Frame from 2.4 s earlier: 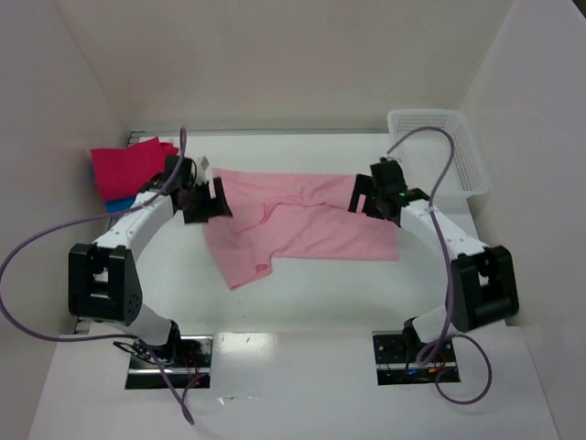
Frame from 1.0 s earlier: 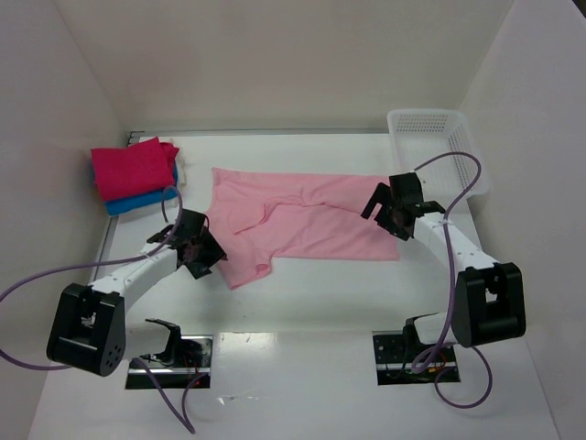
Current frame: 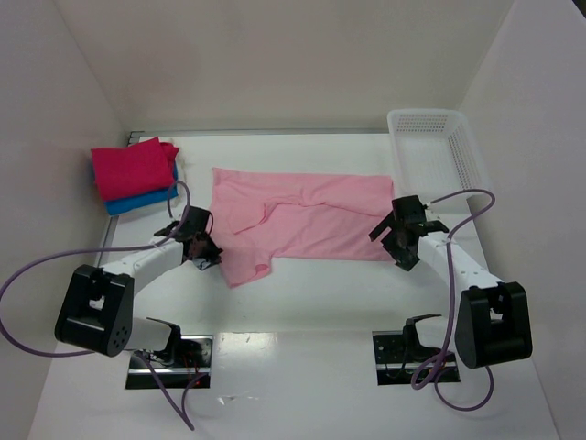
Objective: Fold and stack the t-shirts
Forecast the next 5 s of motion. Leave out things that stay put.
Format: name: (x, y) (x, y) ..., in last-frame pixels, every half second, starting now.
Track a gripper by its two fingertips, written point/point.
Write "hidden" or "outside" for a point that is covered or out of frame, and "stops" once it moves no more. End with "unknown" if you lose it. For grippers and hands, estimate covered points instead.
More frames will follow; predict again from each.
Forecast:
pink t-shirt: (291, 221) (293, 220) (293, 220) (293, 220) (293, 220) (292, 221) (292, 221) (292, 219) (290, 214) (287, 208) (287, 204)
robot's left gripper: (219, 260)/(219, 260) (219, 252)/(219, 252) (220, 251)/(220, 251) (219, 246)/(219, 246) (209, 223)/(209, 223) (210, 228)/(210, 228) (210, 228)/(210, 228) (210, 227)/(210, 227) (209, 222)/(209, 222) (207, 202)/(207, 202) (202, 194)/(202, 194)
robot's right gripper: (375, 241)/(397, 262) (382, 250)/(398, 267) (388, 257)/(398, 267) (394, 256)/(394, 256) (396, 220)/(396, 220) (382, 249)/(393, 262) (378, 253)/(388, 264) (378, 258)/(383, 263) (381, 247)/(381, 247) (374, 203)/(374, 203) (375, 187)/(375, 187)

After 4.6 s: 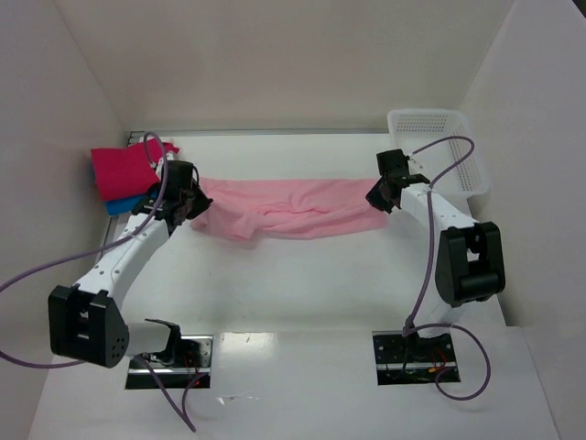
robot's left gripper: (207, 202)/(207, 202) (202, 191)/(202, 191) (203, 193)/(203, 193) (201, 201)/(206, 196) (193, 177)/(210, 167) (199, 208)/(214, 198) (206, 217)/(216, 209) (209, 217)/(216, 212) (215, 213)/(215, 213) (210, 189)/(214, 186) (203, 188)/(216, 178)
robot's right gripper: (373, 203)/(373, 203) (375, 184)/(375, 184) (372, 191)/(372, 191) (366, 187)/(376, 194) (337, 155)/(353, 163) (261, 195)/(277, 198) (247, 205)/(262, 208) (246, 212)/(254, 214) (246, 209)/(247, 209) (243, 175)/(247, 176) (245, 177)/(267, 184)

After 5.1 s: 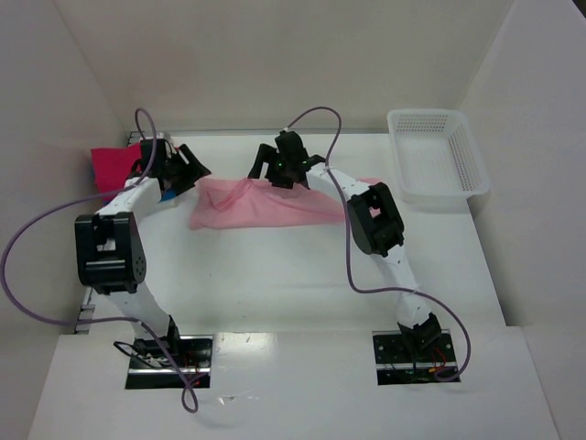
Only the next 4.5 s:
robot's left gripper: (194, 183)/(209, 172) (200, 184)/(216, 174) (230, 203)/(247, 197) (232, 214)/(249, 208) (233, 215)/(249, 209) (233, 213)/(250, 207) (234, 216)/(250, 210) (234, 216)/(250, 210) (234, 216)/(250, 210) (230, 205)/(246, 199)
robot's right gripper: (250, 176)/(272, 183) (308, 169)/(332, 178) (341, 177)/(360, 184) (351, 187)/(359, 189) (355, 182)/(368, 187) (355, 178)/(369, 183) (358, 179)/(361, 181) (365, 184)/(365, 184) (382, 182)/(382, 182) (372, 177)/(386, 182)

